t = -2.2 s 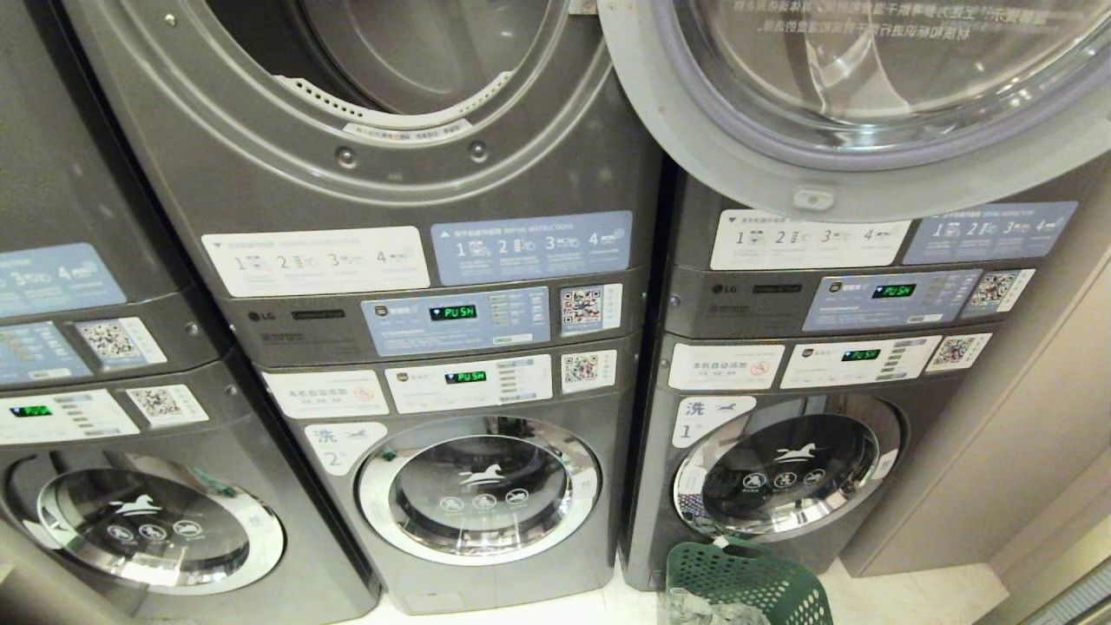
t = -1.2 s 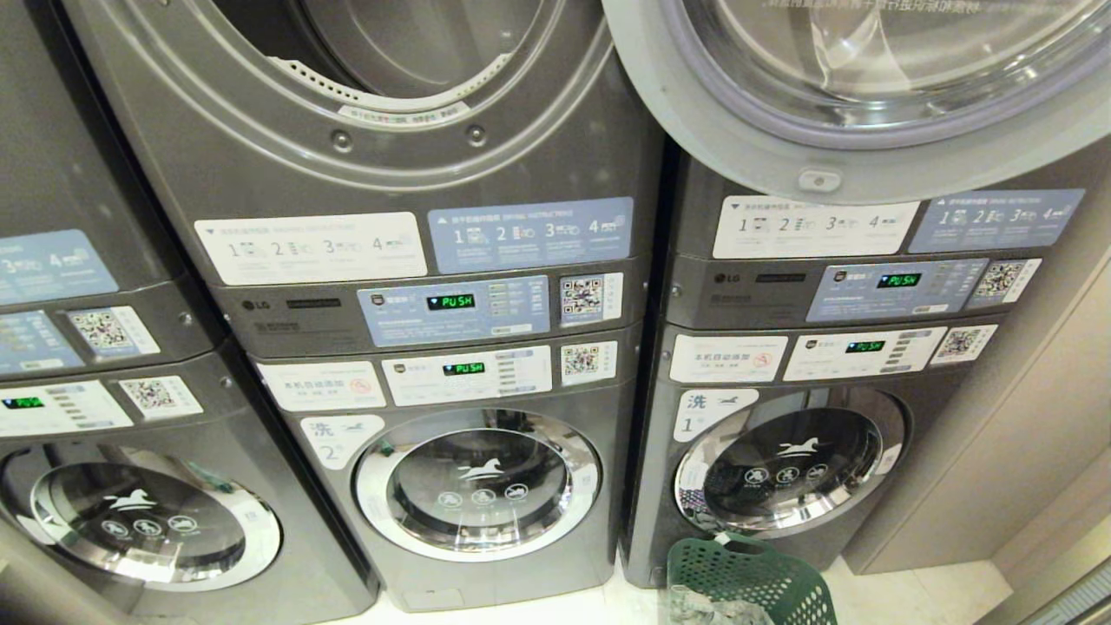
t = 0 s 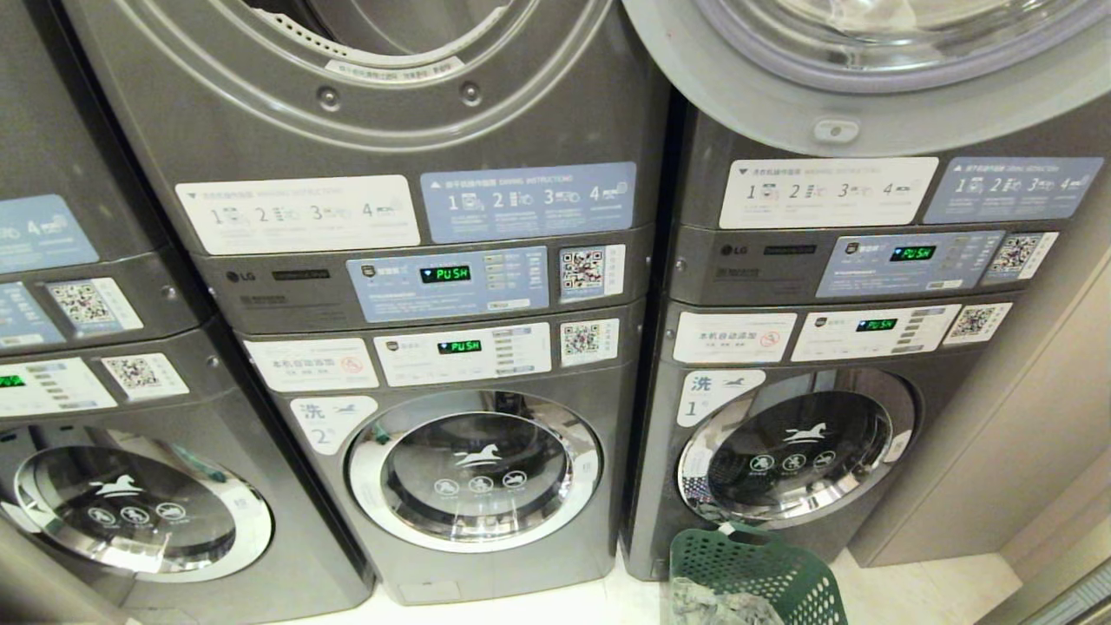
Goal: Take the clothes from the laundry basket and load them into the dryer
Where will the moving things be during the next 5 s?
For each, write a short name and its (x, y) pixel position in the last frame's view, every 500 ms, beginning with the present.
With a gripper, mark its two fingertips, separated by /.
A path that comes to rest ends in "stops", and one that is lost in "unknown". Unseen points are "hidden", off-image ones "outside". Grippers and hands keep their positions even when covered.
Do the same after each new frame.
grey denim garment: (724, 608) (728, 605) (731, 602) (739, 594) (748, 582) (758, 570) (759, 568) (759, 568) (759, 567) (759, 559) (762, 536)
green perforated laundry basket: (757, 585) (761, 581) (766, 578) (772, 572) (783, 561) (794, 549) (795, 547) (795, 547) (795, 546) (799, 542) (804, 520)

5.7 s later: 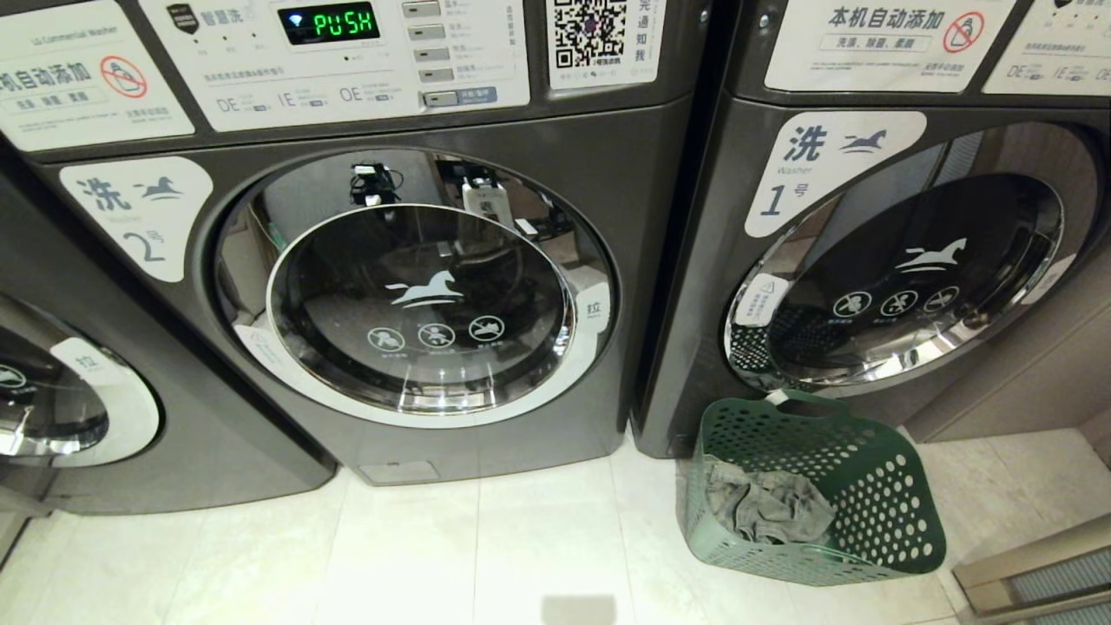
grey denim garment: (766, 505) (770, 504) (778, 526) (784, 526) (791, 504) (800, 482) stops
green perforated laundry basket: (811, 491) (817, 490) (827, 512) (833, 514) (842, 500) (856, 487) stops
robot's right gripper: outside outside outside outside outside outside outside (1082, 603)/(1086, 603) (919, 548)/(923, 549) (849, 518)/(869, 522) (862, 530)/(916, 544)

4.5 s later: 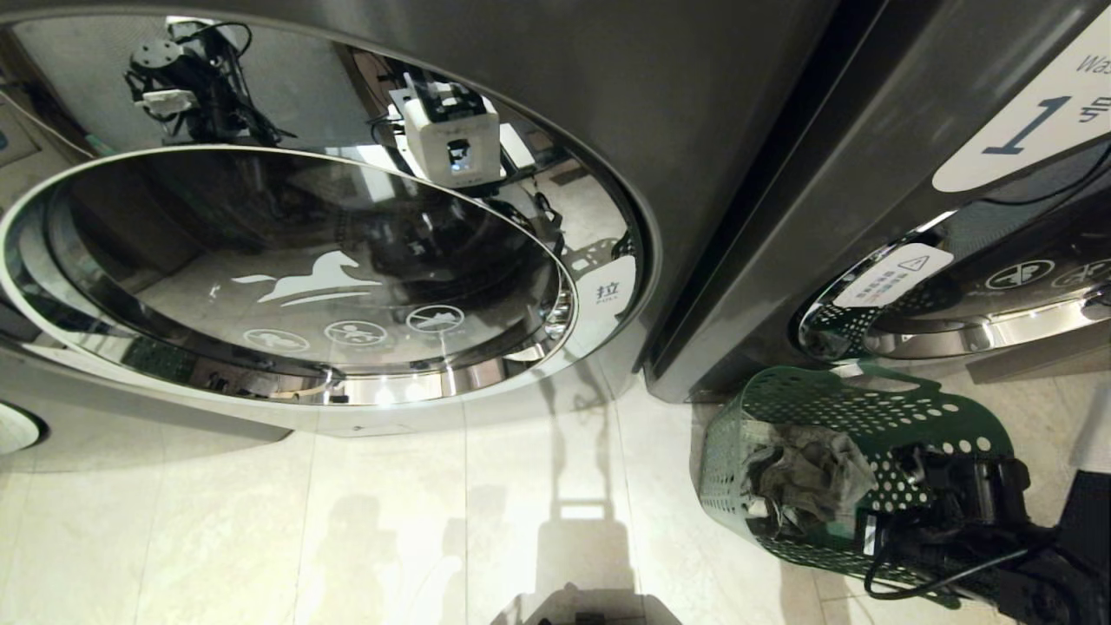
grey denim garment: (804, 476) (804, 476) (809, 481) (811, 495) (812, 526) (805, 535) stops
green perforated laundry basket: (861, 483) (861, 483) (861, 491) (858, 510) (853, 530) stops
robot's right gripper: (852, 519)/(869, 523) (860, 528)/(912, 541) (856, 547)/(918, 567) (848, 580)/(914, 602) (835, 621)/outside (817, 583)/(883, 612) (812, 552)/(871, 577) (793, 518)/(845, 533) (794, 522)/(833, 533) (814, 535)/(815, 535) (823, 544)/(824, 544)

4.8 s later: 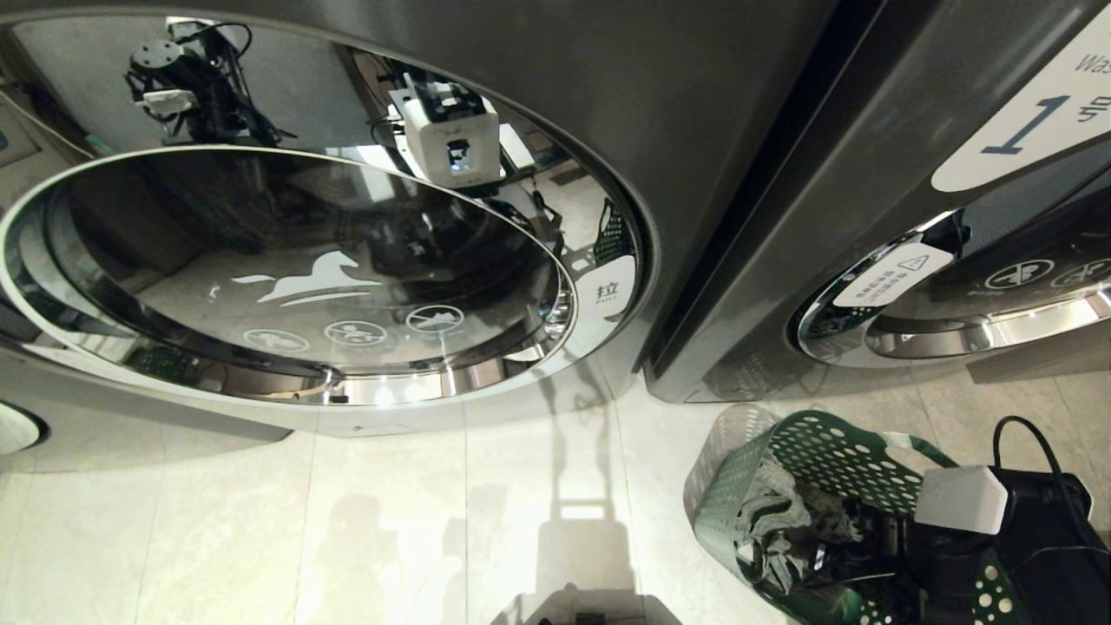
robot's right gripper: (818, 545)/(820, 545) (837, 559)/(839, 559) (900, 560)/(903, 561) (874, 582)/(903, 592) (806, 562)/(850, 557) (801, 525)/(849, 520) (798, 514)/(848, 507) (777, 529)/(823, 521) (773, 535)/(801, 530) (792, 545)/(795, 545) (815, 541)/(818, 541)

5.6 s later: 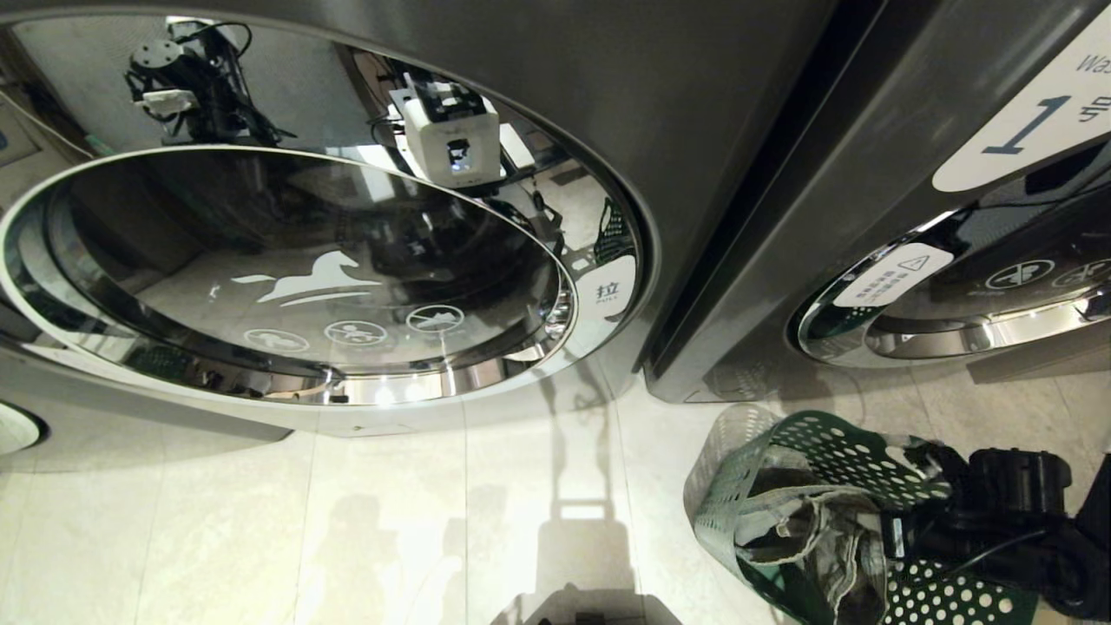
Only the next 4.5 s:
grey denim garment: (818, 550) (842, 521) (899, 490) (947, 456) (963, 470) (962, 476) (960, 481) (959, 486) (961, 492) (964, 495)
green perforated laundry basket: (852, 536) (852, 536) (852, 536) (852, 536) (852, 536) (850, 538) (848, 540) (844, 545) (836, 555) (827, 566)
robot's right gripper: (868, 514)/(872, 514) (899, 451)/(904, 450) (989, 399)/(995, 398) outside outside outside outside stops

